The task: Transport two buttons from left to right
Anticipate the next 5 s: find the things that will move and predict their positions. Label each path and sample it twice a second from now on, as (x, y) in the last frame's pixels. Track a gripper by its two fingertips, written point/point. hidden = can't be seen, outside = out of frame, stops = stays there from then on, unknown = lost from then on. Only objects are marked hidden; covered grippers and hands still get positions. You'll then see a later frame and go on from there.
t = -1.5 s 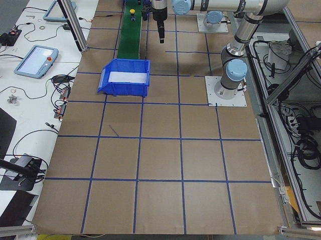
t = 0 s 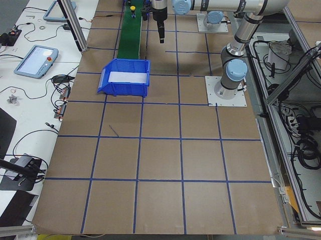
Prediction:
yellow push button: (133, 11) (133, 11) (133, 10) (133, 9) (133, 8) (132, 5) (131, 2) hidden hidden hidden hidden
robot's right gripper: (130, 5)/outside (130, 7)/(132, 2) (131, 9)/(132, 4) (133, 10)/(134, 4) (133, 9)/(133, 5) (132, 8)/(133, 6) outside outside outside outside outside

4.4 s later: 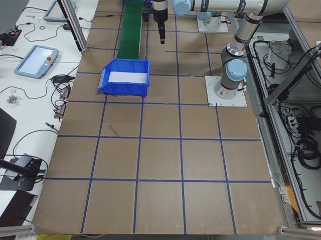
robot's left gripper: (163, 44)/(161, 36) (163, 45)/(161, 36) (163, 45)/(161, 36) (163, 45)/(162, 36) (163, 45)/(162, 36) (163, 45)/(162, 36) (163, 44)/(161, 36) (160, 42)/(158, 33) (156, 33)/(156, 24) (152, 32)/(153, 22) (152, 32)/(153, 22)

